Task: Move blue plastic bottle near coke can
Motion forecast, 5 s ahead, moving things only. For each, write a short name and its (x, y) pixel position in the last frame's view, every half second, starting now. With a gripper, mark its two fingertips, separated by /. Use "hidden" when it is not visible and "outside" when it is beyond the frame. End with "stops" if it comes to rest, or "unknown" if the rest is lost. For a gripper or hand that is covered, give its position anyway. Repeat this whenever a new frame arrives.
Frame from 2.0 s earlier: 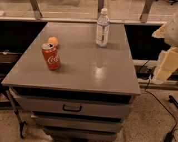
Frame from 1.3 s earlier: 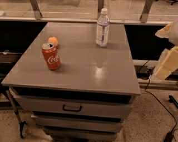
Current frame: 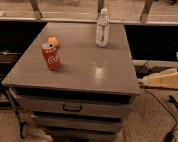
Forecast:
robot gripper: (143, 81)/(177, 55) (139, 72)/(177, 50) (138, 67)/(177, 47) (129, 64)/(170, 45) (120, 58)/(160, 41) (113, 53)/(151, 36) (107, 48)/(143, 32) (101, 43)/(134, 31) (97, 39)/(128, 28) (92, 36)/(122, 26) (88, 33)/(117, 24)

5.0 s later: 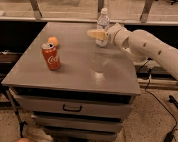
clear blue plastic bottle: (103, 29) (102, 29) (100, 29) (102, 26) (103, 27) (96, 36) (88, 42) (79, 47) (72, 49) (67, 50) (65, 53)
robot gripper: (88, 33)/(117, 24) (89, 31)/(110, 24) (92, 29)/(105, 24) (94, 26)/(107, 22) (94, 27)/(109, 23) (86, 36)/(102, 31) (77, 44)/(94, 37) (68, 49)/(85, 41) (62, 51)/(78, 42) (57, 53)/(73, 43) (55, 55)/(71, 46)

